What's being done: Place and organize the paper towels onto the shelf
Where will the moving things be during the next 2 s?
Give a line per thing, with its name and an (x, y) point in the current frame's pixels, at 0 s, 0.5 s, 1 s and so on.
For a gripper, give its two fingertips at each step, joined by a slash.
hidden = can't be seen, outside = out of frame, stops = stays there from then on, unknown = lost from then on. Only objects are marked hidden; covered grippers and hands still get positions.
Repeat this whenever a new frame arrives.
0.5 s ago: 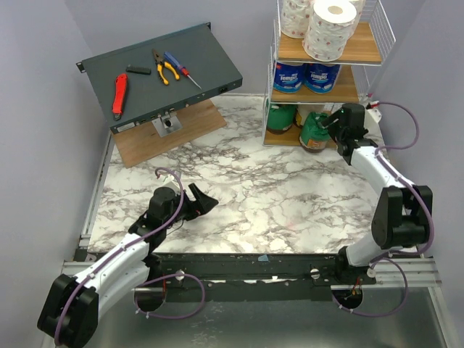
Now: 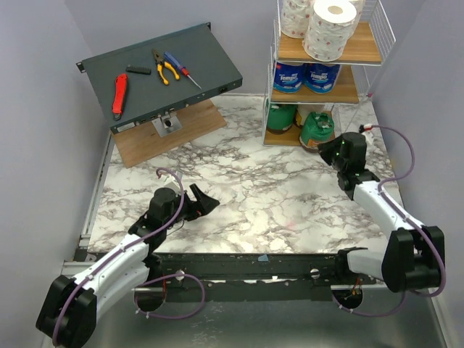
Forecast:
robot's left gripper: (204, 206)/(219, 201) (202, 205)/(217, 200) (199, 205)/(214, 200) (198, 205)/(213, 199) (195, 205)/(211, 199)
robot's right gripper: (320, 145)/(320, 146) (300, 154)/(300, 154) (303, 142)/(303, 142) (312, 141)/(313, 142) (292, 144)/(298, 150)

